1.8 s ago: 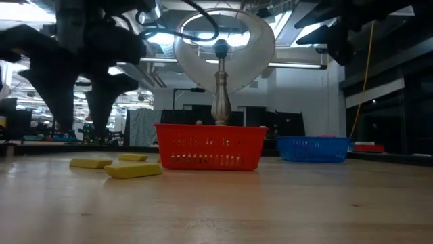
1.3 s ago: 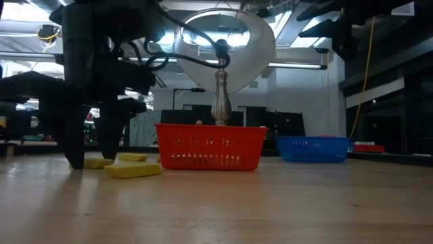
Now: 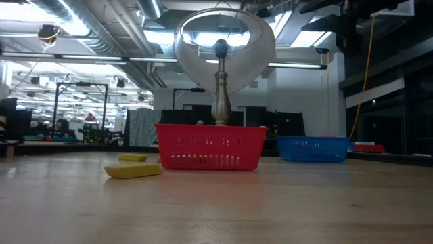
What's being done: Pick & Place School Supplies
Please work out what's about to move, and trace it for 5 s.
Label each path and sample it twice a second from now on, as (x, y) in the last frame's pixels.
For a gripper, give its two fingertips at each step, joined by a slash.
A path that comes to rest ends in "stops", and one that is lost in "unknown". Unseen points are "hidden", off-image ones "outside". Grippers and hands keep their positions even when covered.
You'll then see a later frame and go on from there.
yellow eraser: (133, 170) (133, 170) (133, 170) (133, 170) (133, 170) (133, 170) (107, 154) (81, 137) hidden hidden hidden
robot's left gripper: outside outside (82, 117)/(77, 100) (124, 144)/(147, 130) (119, 160)/(151, 157) (114, 175)/(148, 175) (113, 177)/(125, 178) (22, 92)/(21, 88) outside outside outside
robot's right gripper: (301, 13)/(302, 30) (301, 13)/(302, 30) (300, 14)/(302, 31) (301, 12)/(302, 29) (306, 2)/(306, 20) outside/(308, 16) outside/(308, 16) outside/(306, 14) outside/(304, 12) stops

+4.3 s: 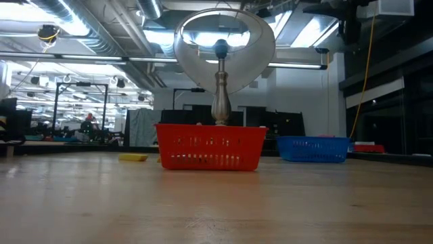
yellow eraser: (133, 157) (133, 157) (133, 157) (133, 157) (133, 157) (133, 157) (131, 152) (91, 117) (15, 62) hidden hidden
robot's left gripper: outside outside (98, 79)/(92, 75) (117, 106)/(107, 104) (131, 140)/(118, 141) (140, 153)/(127, 154) (136, 159)/(129, 160) (125, 127)/(122, 125) outside outside outside
robot's right gripper: outside/(303, 11) outside/(303, 11) outside/(303, 13) outside/(304, 12) (303, 0)/(305, 16) (304, 4)/(305, 19) (304, 3)/(305, 19) (304, 3)/(305, 19) (304, 1)/(305, 17) stops

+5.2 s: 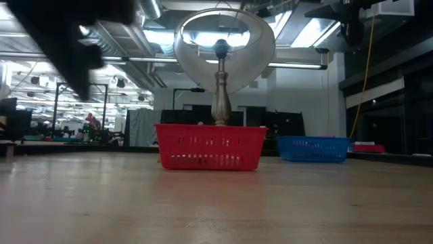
yellow eraser: (173, 160) (173, 160) (173, 160) (173, 160) (173, 160) (141, 155) (88, 110) hidden hidden hidden hidden
robot's left gripper: (85, 100)/(73, 83) (153, 122)/(146, 124) (160, 143)/(154, 146) (172, 158)/(167, 162) (168, 161)/(167, 163) (145, 160)/(144, 162) (93, 122)/(91, 119) outside outside (115, 86)/(92, 69) (180, 68)/(176, 61)
robot's right gripper: outside/(305, 16) outside/(305, 16) outside/(307, 13) outside/(308, 14) outside/(308, 14) outside/(308, 13) outside/(312, 8) outside/(312, 8) outside/(312, 8) outside/(312, 8) outside

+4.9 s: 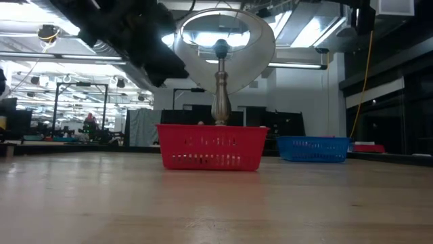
robot's left gripper: (188, 74)/(185, 66) (145, 61)/(140, 54) (124, 63)/(117, 57) (107, 74)/(100, 69) (109, 52)/(102, 46) (112, 57)/(107, 52) stops
robot's right gripper: outside outside outside outside outside outside outside outside/(319, 9) (367, 30)/(352, 44) (354, 50)/(342, 59) (349, 55)/(339, 64)

